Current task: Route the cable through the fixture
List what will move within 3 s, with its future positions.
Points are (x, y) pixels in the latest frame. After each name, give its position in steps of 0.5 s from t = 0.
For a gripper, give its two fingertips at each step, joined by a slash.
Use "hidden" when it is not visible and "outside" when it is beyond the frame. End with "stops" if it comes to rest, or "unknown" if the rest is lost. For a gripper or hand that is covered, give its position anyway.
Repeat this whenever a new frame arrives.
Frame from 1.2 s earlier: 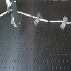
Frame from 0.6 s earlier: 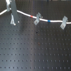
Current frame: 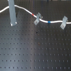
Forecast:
white cable with colored bands: (34, 15) (34, 15) (34, 15) (34, 15) (34, 16) (34, 16) (34, 17)
robot gripper: (11, 8)/(12, 7) (12, 9)/(12, 8) (12, 11)/(12, 10) (11, 12)/(11, 11) (10, 11)/(11, 11) (10, 11)/(11, 11) (9, 11)/(10, 10)

